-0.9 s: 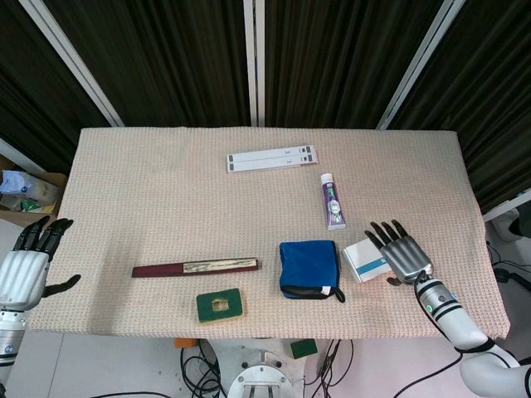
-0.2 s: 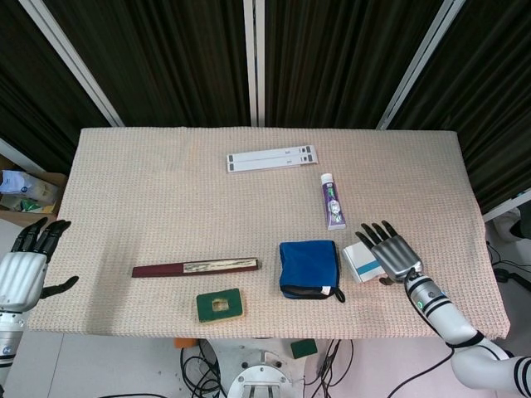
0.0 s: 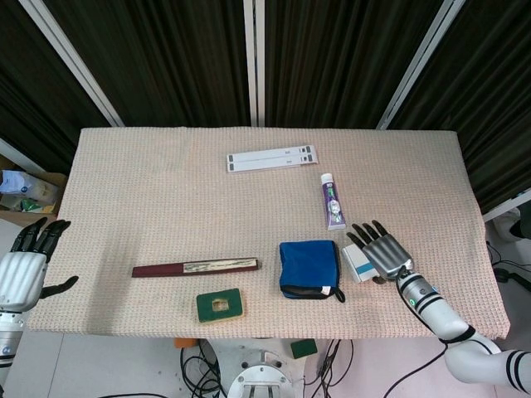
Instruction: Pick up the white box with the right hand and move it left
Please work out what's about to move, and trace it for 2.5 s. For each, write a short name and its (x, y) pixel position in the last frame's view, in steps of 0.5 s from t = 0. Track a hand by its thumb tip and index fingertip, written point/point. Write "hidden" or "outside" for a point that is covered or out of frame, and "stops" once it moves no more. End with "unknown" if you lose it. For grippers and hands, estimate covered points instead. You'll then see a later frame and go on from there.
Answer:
white box with blue stripe: (373, 257) (373, 256) (368, 248) (308, 214) (270, 196) (253, 206)
left robot hand: (78, 278)/(71, 222) (76, 278)/(69, 222) (73, 278)/(66, 223) (70, 280)/(61, 224) (66, 282)/(57, 226) (62, 283)/(52, 227)
right robot hand: (373, 279)/(347, 233) (370, 278)/(349, 239) (364, 270)/(344, 229) (304, 239)/(282, 195) (266, 218)/(245, 179) (257, 224)/(232, 183)

